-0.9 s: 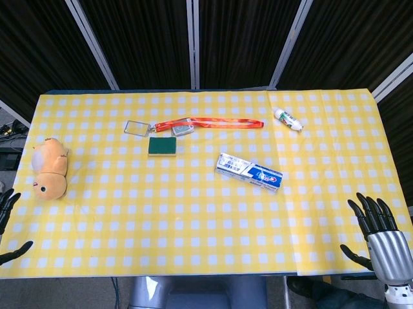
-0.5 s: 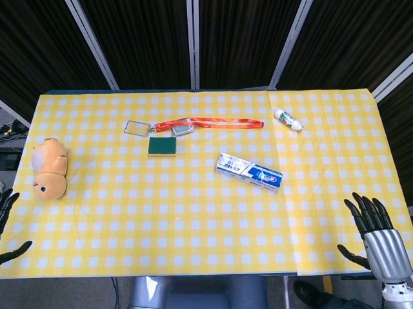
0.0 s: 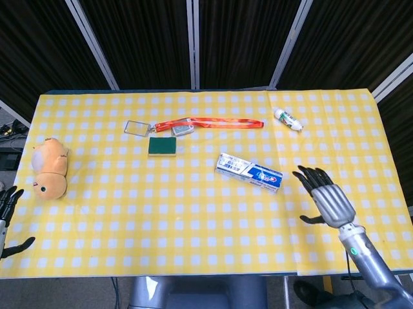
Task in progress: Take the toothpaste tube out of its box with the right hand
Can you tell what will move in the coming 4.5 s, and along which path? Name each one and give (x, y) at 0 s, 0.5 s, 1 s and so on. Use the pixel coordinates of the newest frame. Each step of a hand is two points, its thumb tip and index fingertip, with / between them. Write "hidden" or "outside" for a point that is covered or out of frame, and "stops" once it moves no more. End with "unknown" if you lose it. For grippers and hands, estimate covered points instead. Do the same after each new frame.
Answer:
blue and white toothpaste box: (249, 173) (249, 173) (249, 173) (249, 173) (270, 162) (285, 151) (290, 145) (288, 152) (255, 198) (248, 198)
toothpaste tube with white cap: hidden hidden hidden hidden hidden (259, 158) (250, 162) stops
left robot hand: (35, 238)/(24, 190) (32, 234)/(19, 187) (28, 234)/(14, 186) (29, 234)/(15, 186) (28, 235)/(12, 186) (28, 236)/(13, 187) (28, 236)/(14, 187) (30, 237)/(16, 188) (32, 238)/(20, 189) (33, 238)/(21, 189)
right robot hand: (301, 217)/(293, 172) (267, 193)/(260, 153) (255, 189)/(249, 158) (252, 185)/(248, 159) (270, 173)/(260, 154) (293, 163)/(265, 154) (305, 157)/(266, 154) (300, 161)/(270, 153) (266, 207)/(252, 185) (271, 215)/(252, 176)

